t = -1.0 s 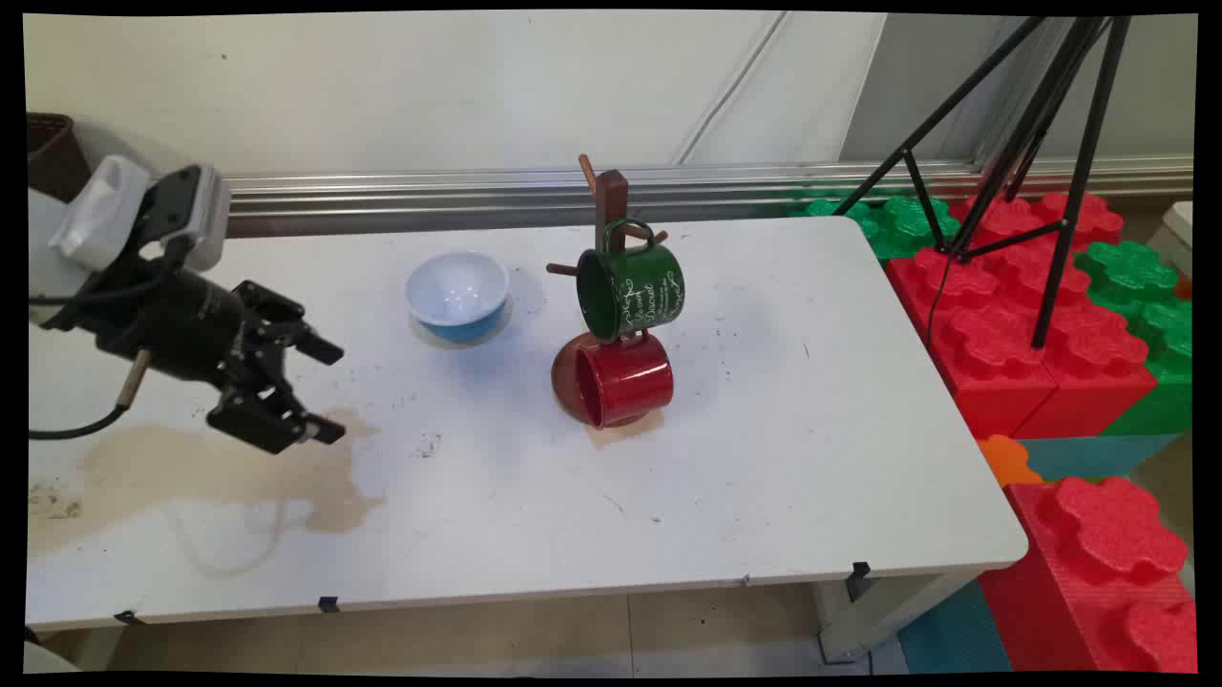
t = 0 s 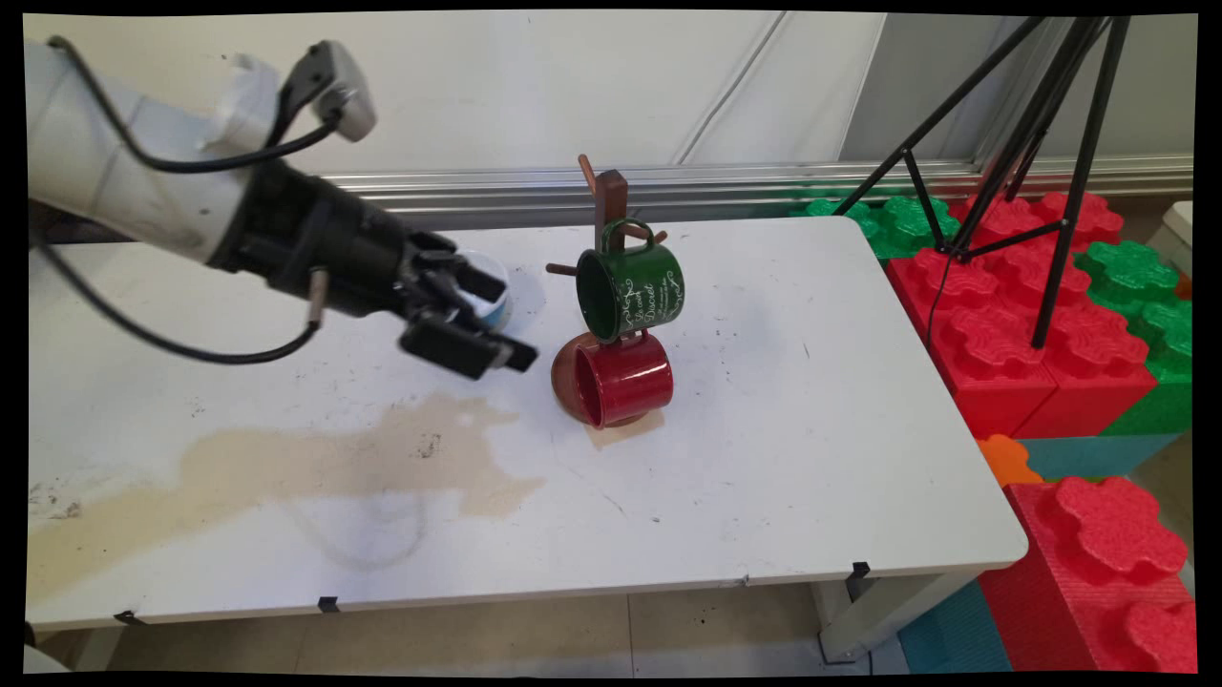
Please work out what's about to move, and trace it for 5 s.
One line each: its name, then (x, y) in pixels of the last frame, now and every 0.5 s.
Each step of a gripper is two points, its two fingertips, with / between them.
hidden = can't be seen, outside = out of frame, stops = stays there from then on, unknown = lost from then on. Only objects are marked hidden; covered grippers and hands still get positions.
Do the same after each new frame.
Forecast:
green mug with white lettering: (632, 286) (632, 286) (632, 286) (632, 286) (638, 289) (637, 287) (634, 283) (642, 281) (658, 281) (671, 292) (657, 351)
black robot gripper: (502, 292)/(533, 359) (567, 282)/(599, 340) (617, 285)/(652, 334) (645, 296)/(681, 338) (658, 305)/(673, 322) (657, 305)/(664, 315) (652, 302)/(658, 311) (657, 300)/(663, 310) (670, 304)/(676, 313) (679, 319)/(684, 328) (655, 385)/(659, 395)

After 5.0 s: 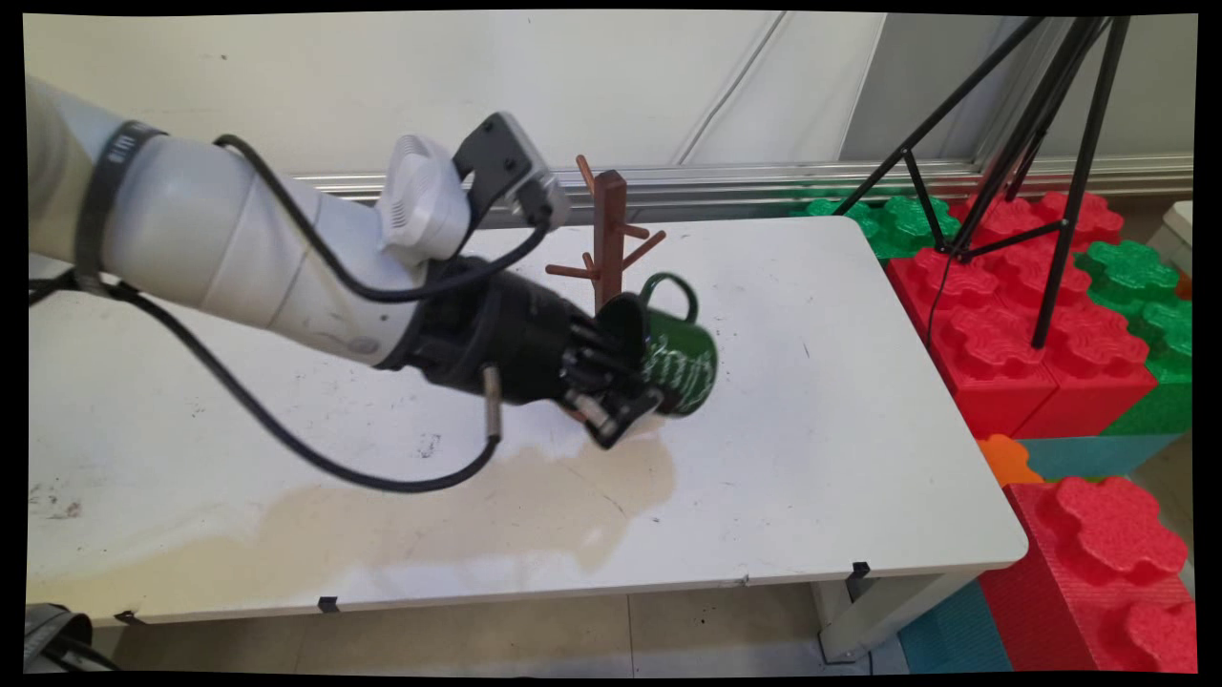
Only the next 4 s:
green mug with white lettering: (657, 351) (554, 346) (476, 333) (426, 331) (407, 334) (395, 350) (386, 366) (378, 379) (371, 391)
black robot gripper: (655, 385)/(659, 395) (546, 384)/(550, 393) (467, 369)/(470, 376) (414, 365)/(416, 372) (392, 365)/(393, 372) (378, 377)/(378, 385) (369, 387)/(365, 402) (364, 395)/(353, 422) (358, 402)/(340, 442)

